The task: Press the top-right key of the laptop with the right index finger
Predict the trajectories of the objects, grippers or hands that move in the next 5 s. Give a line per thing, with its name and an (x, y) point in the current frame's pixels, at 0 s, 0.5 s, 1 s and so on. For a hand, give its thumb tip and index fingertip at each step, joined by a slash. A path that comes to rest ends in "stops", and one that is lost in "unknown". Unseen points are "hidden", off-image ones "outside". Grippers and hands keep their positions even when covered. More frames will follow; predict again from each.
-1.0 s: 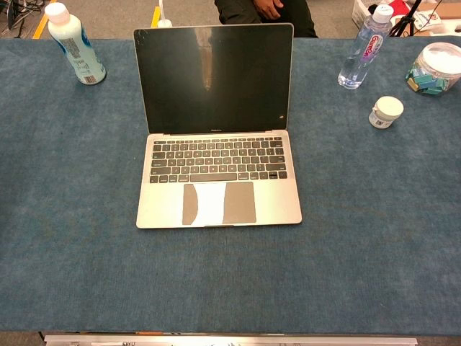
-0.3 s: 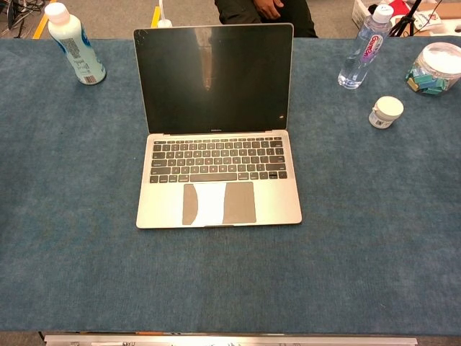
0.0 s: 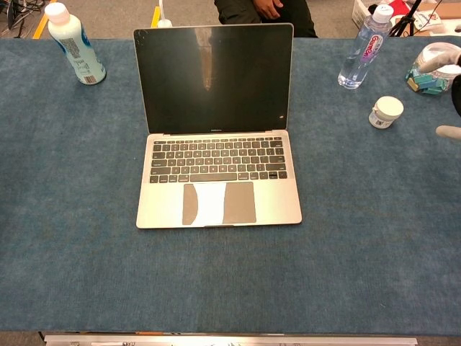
right robot hand: (437, 130)/(419, 71) (360, 145)/(336, 99) (322, 127)/(296, 107) (307, 129)/(277, 113) (301, 135)/(273, 120) (301, 136)/(273, 121) (304, 137)/(277, 122) (305, 138)/(278, 124) (303, 136)/(277, 122) (314, 134)/(285, 115) (415, 89)/(391, 44)

